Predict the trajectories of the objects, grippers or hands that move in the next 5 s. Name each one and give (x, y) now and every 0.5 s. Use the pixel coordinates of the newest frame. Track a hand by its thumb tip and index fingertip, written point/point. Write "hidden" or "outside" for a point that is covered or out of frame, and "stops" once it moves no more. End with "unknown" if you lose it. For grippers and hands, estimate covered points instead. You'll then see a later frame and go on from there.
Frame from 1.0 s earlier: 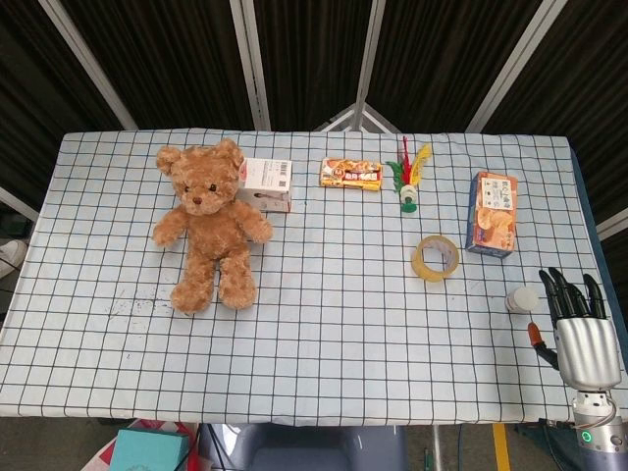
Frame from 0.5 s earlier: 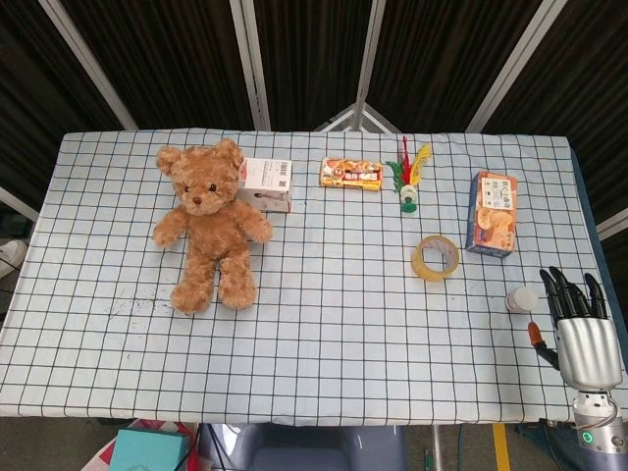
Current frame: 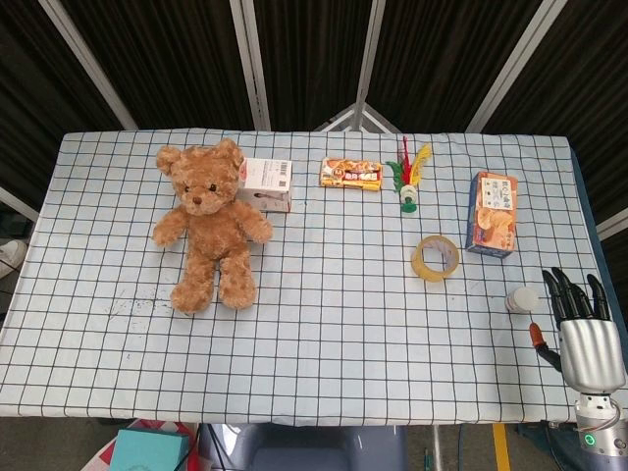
left robot hand: outside (40, 313)/(22, 251) (114, 266)/(97, 220) (154, 252)/(139, 213) (175, 241)/(167, 214) (177, 235)/(173, 209) (172, 229)/(172, 210) (179, 233)/(172, 211) (168, 227)/(166, 211) (173, 222)/(170, 207) (174, 226)/(171, 209)

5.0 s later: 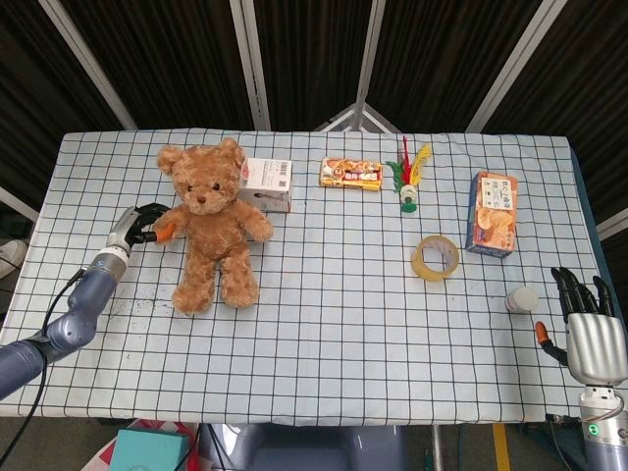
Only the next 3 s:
left robot hand: (174, 226)/(171, 209) (171, 234)/(167, 217) (178, 225)/(175, 209) (181, 232)/(175, 212) (180, 233)/(170, 201) (162, 245)/(138, 193) (94, 267)/(70, 203)

